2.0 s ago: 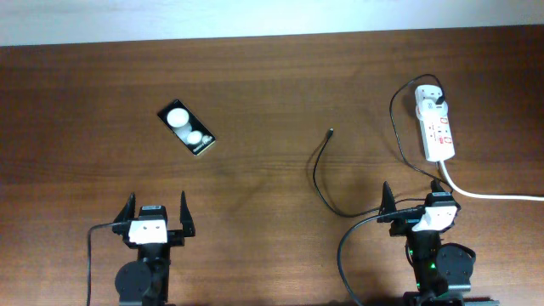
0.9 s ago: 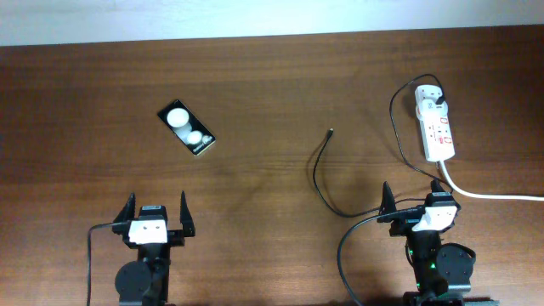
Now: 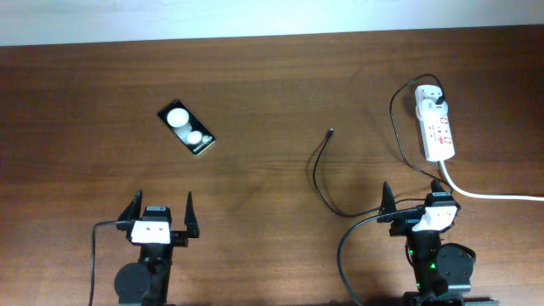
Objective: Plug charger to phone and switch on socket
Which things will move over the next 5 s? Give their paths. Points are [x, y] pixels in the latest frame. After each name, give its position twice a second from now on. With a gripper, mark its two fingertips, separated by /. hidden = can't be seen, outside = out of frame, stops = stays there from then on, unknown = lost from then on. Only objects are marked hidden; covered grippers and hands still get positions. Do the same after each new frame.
robot's left gripper: [142, 191]/[189, 193] [136, 160]/[184, 162] [146, 140]/[192, 135] [139, 121]/[181, 101] [170, 137]/[200, 115] [171, 139]/[199, 116] [173, 137]/[200, 114] [175, 136]/[201, 118] [175, 136]/[198, 120] [180, 137]/[199, 121] [179, 139]/[206, 117]

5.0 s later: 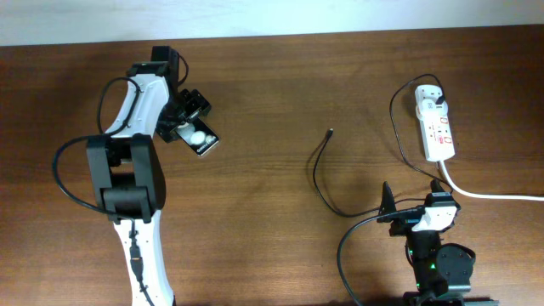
black smartphone: [190, 128] [190, 129] [187, 132] [185, 124] [171, 122] [145, 156] [181, 164] [238, 154] [247, 150] [248, 148] [248, 145]
robot's left gripper: [179, 139]/[206, 117] [177, 142]/[203, 122] [179, 140]/[199, 124] [172, 128]/[195, 112] [150, 82]/[178, 63] [90, 145]/[131, 130] [171, 166]/[197, 150] [230, 163]/[242, 142] [243, 159]/[246, 135] [245, 157]/[247, 132] [243, 154]/[247, 130]
robot's right gripper: [386, 184]/[431, 181] [386, 184]/[431, 181] [386, 184]/[431, 181] [386, 184]/[431, 181] [386, 184]/[431, 181] [386, 184]/[431, 181] [386, 184]/[431, 181] [386, 184]/[431, 181] [386, 184]/[431, 181] [374, 185]/[405, 184] [344, 211]/[361, 199]

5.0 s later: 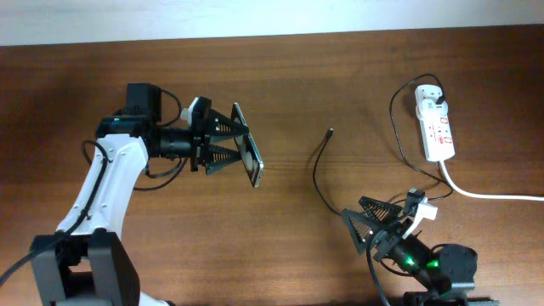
black smartphone: [248, 145] [252, 151] [252, 151] [252, 151] [267, 150] [267, 156] [254, 161] [246, 166] [247, 160] [248, 153] [248, 147]
robot's left gripper: [243, 154]/[247, 130] [247, 161]/[253, 136] [247, 161]/[253, 136] [247, 161]/[253, 136] [245, 162]/[252, 130] [164, 167]/[181, 153] [196, 182]/[197, 158] [235, 173]/[240, 141] [249, 169]/[249, 148] [249, 152]/[248, 146] [248, 141]/[248, 141]
robot's right gripper: [344, 211]/[361, 199] [292, 204]/[314, 187] [247, 182]/[278, 169] [243, 162]/[257, 157] [256, 161]/[257, 161] [272, 160]/[272, 160] [261, 165]/[261, 165] [254, 171]/[254, 171] [250, 171]/[250, 171] [252, 160]/[252, 160] [252, 152]/[254, 167]

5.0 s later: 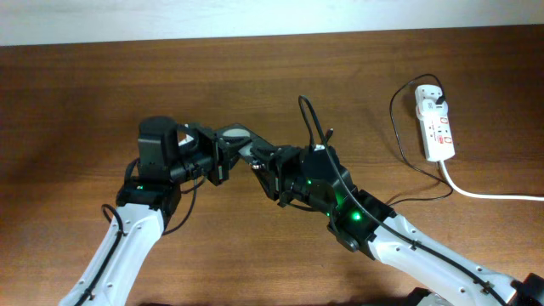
black smartphone: [248, 147] [241, 160] [236, 175] [240, 178] [240, 178] [241, 174] [242, 151] [240, 128] stops
black charger cable: [387, 159] [387, 159] [387, 159] [387, 160] [388, 163] [388, 168] [379, 182] [358, 187] [355, 185] stops
robot's left gripper: [248, 141]/[248, 141] [211, 164]/[211, 163] [231, 175]/[231, 175] [244, 176]/[244, 175] [244, 176]/[244, 175] [244, 175]/[244, 175] [247, 146]/[247, 146] [243, 124]/[243, 124] [244, 127]/[244, 126] stops
robot's right gripper: [252, 152]/[254, 167] [287, 182]/[313, 198] [324, 176]/[353, 191] [321, 140]/[348, 149] [323, 138]/[330, 140] [337, 151]/[337, 151] [311, 208]/[311, 208] [265, 194]/[265, 194] [258, 185]/[258, 185] stops

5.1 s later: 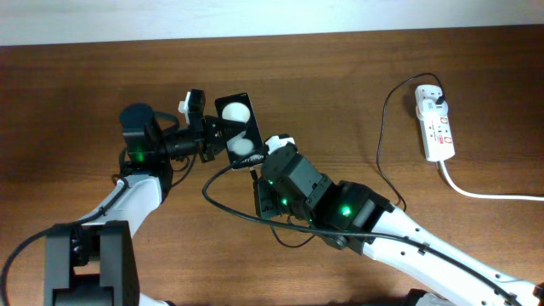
black smartphone: [240, 131] [239, 130] [239, 129] [239, 130] [239, 130] [239, 130] [239, 130] [238, 129] [237, 127] [234, 124] [231, 119]
robot's left gripper: [245, 129]/[245, 129] [245, 129]/[245, 129] [245, 128]/[245, 127] [245, 128]/[245, 128] [245, 129]/[245, 129] [245, 129]/[245, 129] [245, 129]/[245, 129] [245, 129]/[245, 128] [244, 128]/[244, 128] [241, 123]/[241, 123] [238, 120]/[238, 120]
robot's right gripper: [257, 186]/[257, 186] [255, 186]/[256, 186] [257, 190]/[257, 190] [255, 187]/[255, 187] [257, 189]/[258, 188] [257, 188]/[258, 188] [257, 187]/[257, 187] [255, 187]/[255, 187] [254, 185]/[254, 184] [250, 178]/[250, 178] [246, 172]/[246, 172]

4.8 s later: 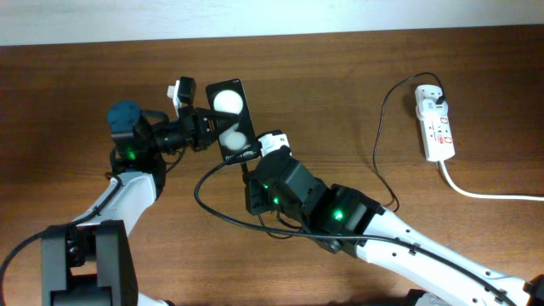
black smartphone: [232, 122] [230, 116] [264, 135] [283, 136] [286, 141] [278, 144] stops
black charger cable: [347, 179] [346, 178] [356, 185] stops
robot's left gripper: [239, 121]/[239, 121] [238, 116]/[238, 116] [268, 134]/[268, 134] [296, 114]/[296, 114] [291, 139]/[291, 139] [278, 143]/[291, 139] [267, 142]/[285, 137] [243, 138]/[275, 130] [148, 141]/[195, 133] [109, 159]/[163, 147] [41, 246]/[106, 220]
robot's right gripper: [247, 174]/[247, 174] [245, 167]/[246, 167] [306, 162]/[336, 156] [379, 205]/[413, 196] [380, 210]/[416, 202] [378, 214]/[421, 204] [375, 217]/[425, 206] [377, 215]/[427, 205] [366, 189]/[384, 190] [429, 174]/[429, 174] [458, 136]/[458, 137]

